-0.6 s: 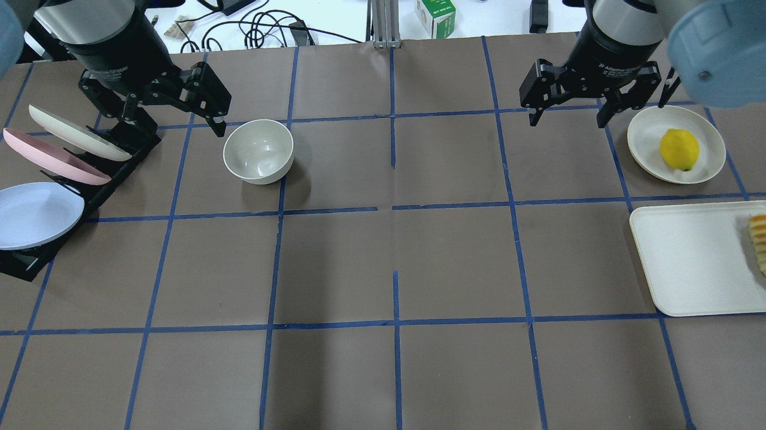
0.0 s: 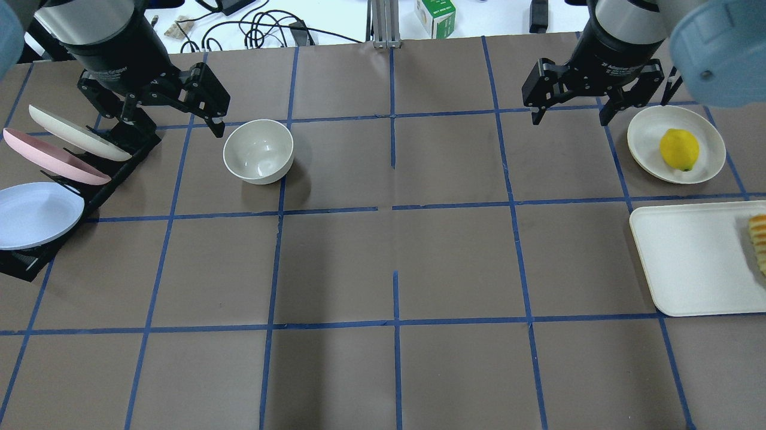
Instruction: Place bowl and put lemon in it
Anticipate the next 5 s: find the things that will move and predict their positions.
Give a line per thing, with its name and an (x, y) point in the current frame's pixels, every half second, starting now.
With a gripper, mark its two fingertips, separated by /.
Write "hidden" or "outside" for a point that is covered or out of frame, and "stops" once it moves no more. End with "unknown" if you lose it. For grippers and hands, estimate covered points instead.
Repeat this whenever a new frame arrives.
white bowl: (259, 152) (259, 152) (259, 152) (259, 152) (259, 151) (261, 149) (270, 149) (319, 161) (368, 174) (382, 185) (383, 189)
yellow lemon: (679, 149) (679, 149) (679, 149) (679, 149) (679, 149) (679, 149) (679, 149) (684, 151) (689, 152) (686, 141) (655, 129)
robot's left gripper: (157, 133)/(220, 132) (174, 122)/(228, 122) (182, 122)/(227, 122) (201, 140)/(240, 140) (214, 154)/(249, 153) (232, 157)/(237, 157) (237, 149)/(237, 149) (275, 144)/(275, 144) (337, 175)/(337, 175) (352, 193)/(352, 193) (347, 199)/(358, 197)
robot's right gripper: (537, 120)/(599, 121) (570, 114)/(631, 114) (608, 115)/(667, 117) (649, 115)/(706, 117) (678, 124)/(731, 125) (681, 132)/(730, 130) (671, 142)/(717, 141) (668, 147)/(709, 147) (676, 149)/(706, 149) (683, 137)/(716, 137) (646, 124)/(680, 125)

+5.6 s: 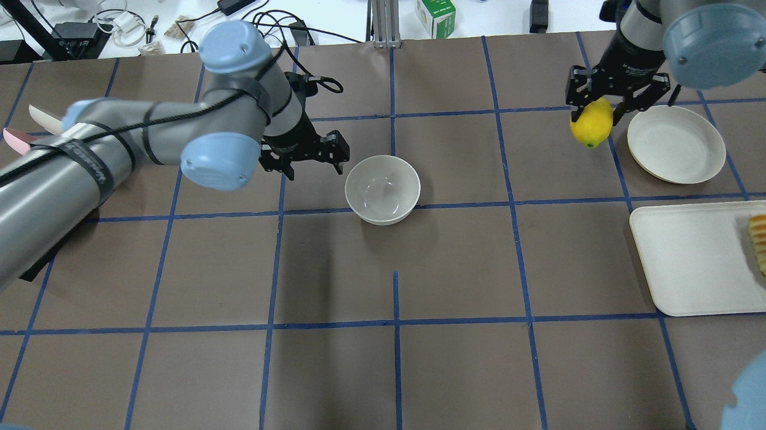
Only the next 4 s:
yellow lemon: (591, 123) (511, 137) (438, 154) (393, 172) (386, 184) (385, 196) stops
robot's left gripper: (294, 175)/(338, 169) (193, 126)/(247, 126) (173, 120)/(231, 121) (177, 128)/(234, 128) (177, 131)/(234, 131) stops
robot's right gripper: (575, 119)/(610, 122) (496, 132)/(529, 138) (422, 148)/(454, 153) (379, 166)/(409, 171) (373, 179)/(402, 183) (368, 182)/(410, 188) (377, 159)/(424, 161) (447, 132)/(498, 137) (535, 130)/(595, 132)

